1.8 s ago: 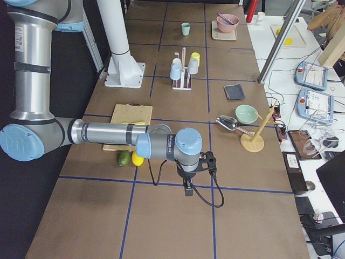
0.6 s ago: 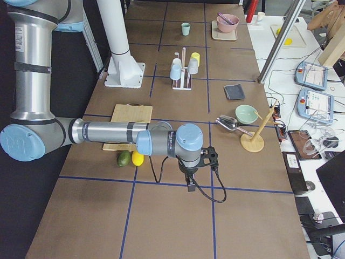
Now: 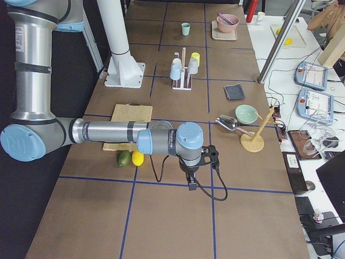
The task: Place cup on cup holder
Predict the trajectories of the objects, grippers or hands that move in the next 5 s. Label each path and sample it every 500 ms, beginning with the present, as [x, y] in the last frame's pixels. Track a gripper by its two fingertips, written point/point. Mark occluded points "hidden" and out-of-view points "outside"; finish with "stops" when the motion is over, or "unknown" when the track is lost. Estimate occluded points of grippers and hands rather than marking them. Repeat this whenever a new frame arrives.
robot's left gripper: outside outside outside [206, 2]/[202, 7] [203, 13]/[198, 17] [198, 22]/[193, 27] [195, 26]/[191, 30] [195, 25]/[191, 30] [193, 28]/[188, 33] [192, 29]/[187, 33] [189, 28]/[185, 33]
robot's right gripper: [188, 167]/[191, 186] [190, 168]/[194, 188] [198, 162]/[205, 181] [199, 152]/[207, 168] [198, 147]/[207, 162] [199, 138]/[209, 151] [204, 125]/[215, 137] [195, 117]/[205, 127] [185, 124]/[195, 133] [182, 127]/[194, 135] [180, 129]/[192, 136]

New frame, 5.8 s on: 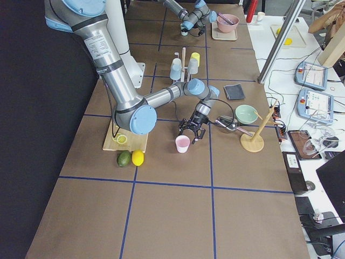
pink cup: [183, 144] [183, 144] [183, 145] [183, 145] [183, 145] [183, 146] [183, 146] [186, 140] [194, 129] [201, 110] [203, 89]
mint green cup: [184, 29] [184, 29] [185, 29] [193, 28] [201, 28] [207, 30] [212, 34] [209, 31] [200, 26] [188, 27] [183, 32]
robot's left gripper: [186, 27]/[182, 32] [186, 26]/[181, 32] [185, 27]/[182, 31] [190, 24]/[186, 27] [199, 24]/[195, 27] [210, 31]/[204, 34] [215, 36]/[208, 38] [215, 33]/[207, 36] [207, 28]/[198, 31] [193, 28]/[184, 32] [185, 33]/[176, 37]
robot's right gripper: [179, 137]/[191, 144] [179, 139]/[191, 146] [179, 141]/[191, 148] [178, 143]/[191, 150] [177, 143]/[190, 150] [176, 143]/[189, 151] [175, 143]/[187, 151] [175, 144]/[185, 150] [186, 131]/[195, 136] [198, 110]/[207, 115] [202, 85]/[211, 90]

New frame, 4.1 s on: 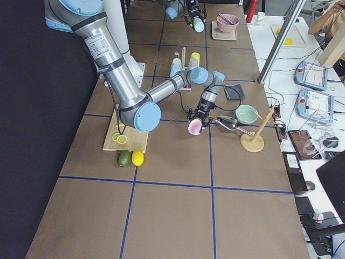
pink cup: [195, 127] [203, 106] [203, 85] [202, 64] [201, 56] [198, 57] [196, 57] [194, 58] [193, 59] stops
mint green cup: [198, 25] [185, 27] [182, 34] [181, 41] [180, 45] [179, 46] [179, 47] [177, 50] [175, 55] stops
robot's left gripper: [204, 28]/[195, 31] [191, 28]/[182, 32] [184, 36]/[176, 39] [184, 42]/[176, 45] [184, 47]/[176, 51] [183, 49]/[175, 52] [183, 49]/[176, 53] [185, 48]/[174, 53] [185, 47]/[175, 52] [190, 39]/[180, 45] [198, 32]/[188, 38]
robot's right gripper: [189, 128]/[199, 133] [199, 105]/[208, 111] [202, 81]/[211, 86] [202, 67]/[211, 70] [193, 54]/[202, 57] [190, 56]/[199, 59] [189, 58]/[198, 61] [190, 59]/[199, 62] [189, 60]/[197, 63] stops

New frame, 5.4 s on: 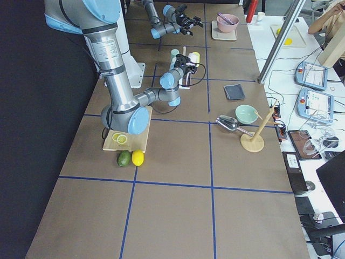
pink cup: [192, 61] [191, 66] [191, 71] stops
robot's left gripper: [205, 25]/[196, 33] [216, 18]/[207, 26] [222, 15]/[214, 22] [215, 7]/[210, 12] [208, 4]/[205, 9] [199, 3]/[197, 9] outside/[194, 3] outside/[192, 3] outside/[192, 2] outside/[192, 0] outside
robot's right gripper: [188, 62]/[196, 65] [186, 61]/[197, 66] [192, 56]/[203, 63] [197, 73]/[207, 82] [208, 104]/[214, 118] [204, 144]/[201, 162] [193, 166]/[187, 186] [182, 179]/[175, 200] [179, 184]/[172, 204] [174, 183]/[168, 203] [181, 174]/[176, 194]

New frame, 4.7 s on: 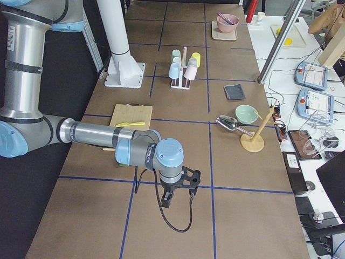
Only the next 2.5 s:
robot's right gripper: [175, 182]/[169, 203] [183, 169]/[180, 189] [183, 167]/[179, 186] [184, 163]/[182, 183] [191, 160]/[190, 179] [189, 161]/[188, 180]

